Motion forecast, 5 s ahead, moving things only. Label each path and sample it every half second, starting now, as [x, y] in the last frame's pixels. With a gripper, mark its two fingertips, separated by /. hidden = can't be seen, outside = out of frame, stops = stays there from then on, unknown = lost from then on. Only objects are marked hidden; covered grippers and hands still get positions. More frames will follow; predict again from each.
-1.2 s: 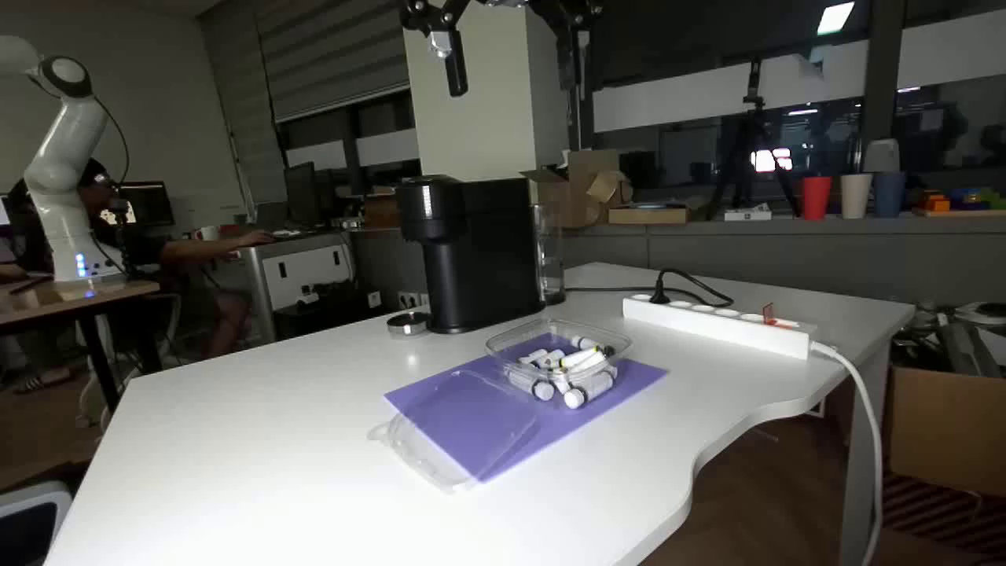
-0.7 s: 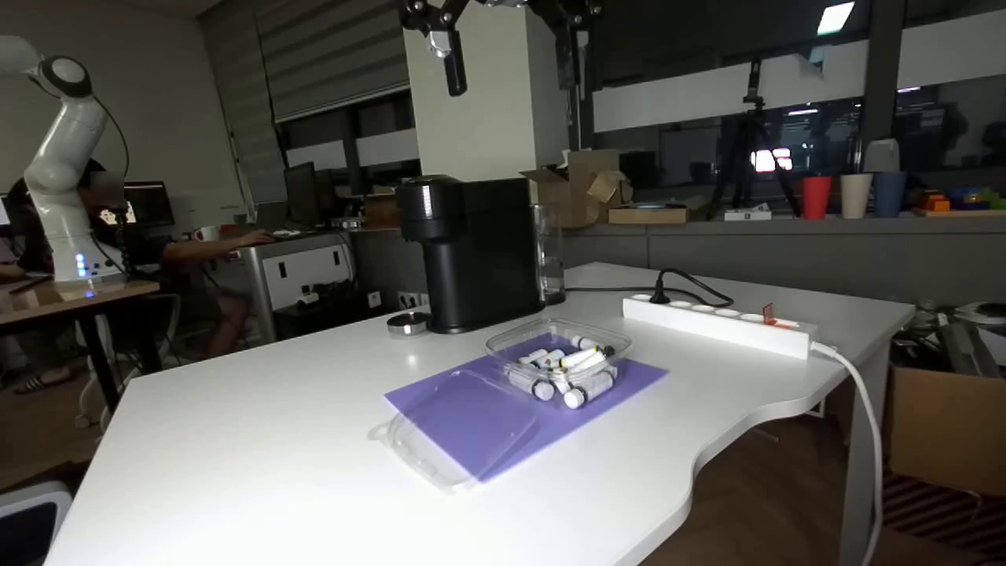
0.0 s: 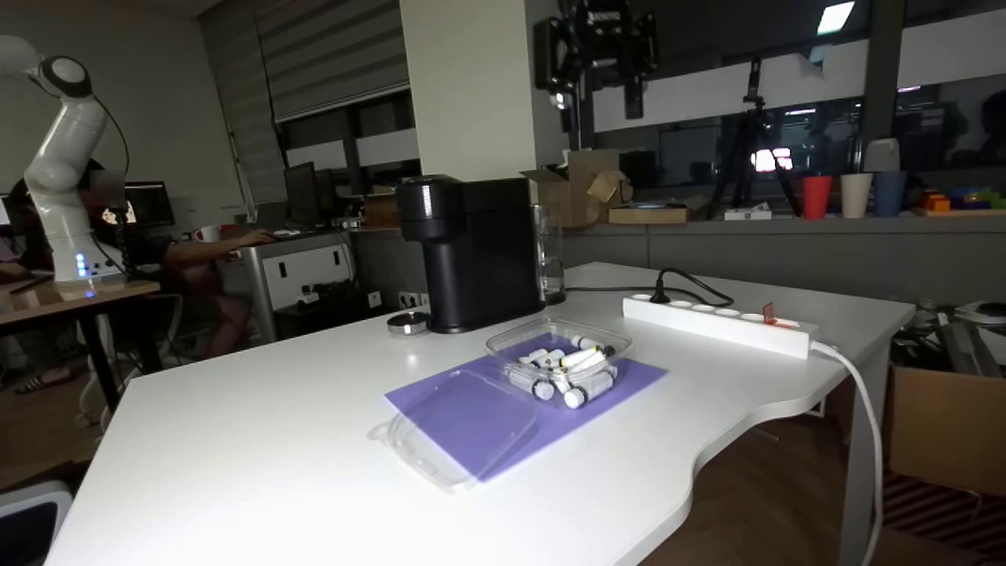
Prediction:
gripper: [629, 118]/[572, 131] [673, 176]/[640, 183] [666, 174]/[633, 181] [696, 194]/[665, 208] [698, 248]/[668, 265] [638, 292]/[606, 301] [638, 294]/[606, 304] [642, 246]/[613, 264] [631, 262]/[603, 280] [626, 309]/[599, 327] [616, 320]/[588, 335]

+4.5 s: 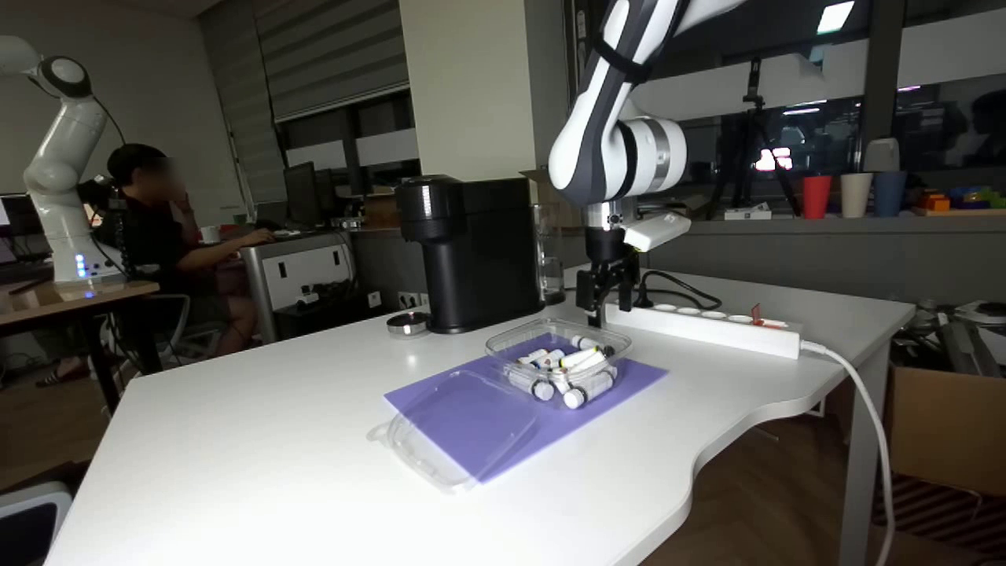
white marker with black band: [589, 344] [589, 344] [593, 344] [601, 341] [608, 340] [612, 338] [613, 338] [614, 339] [601, 314] [567, 281] [556, 316]
gripper: [624, 311]/[597, 328] [616, 321]/[589, 336] [621, 334]/[593, 346] [615, 334]/[603, 339] [611, 331]/[603, 332] [615, 312]/[591, 316] [629, 320]/[597, 328] [631, 337]/[611, 345] [616, 325]/[607, 327] [576, 269]/[566, 268] [561, 315]/[552, 315]

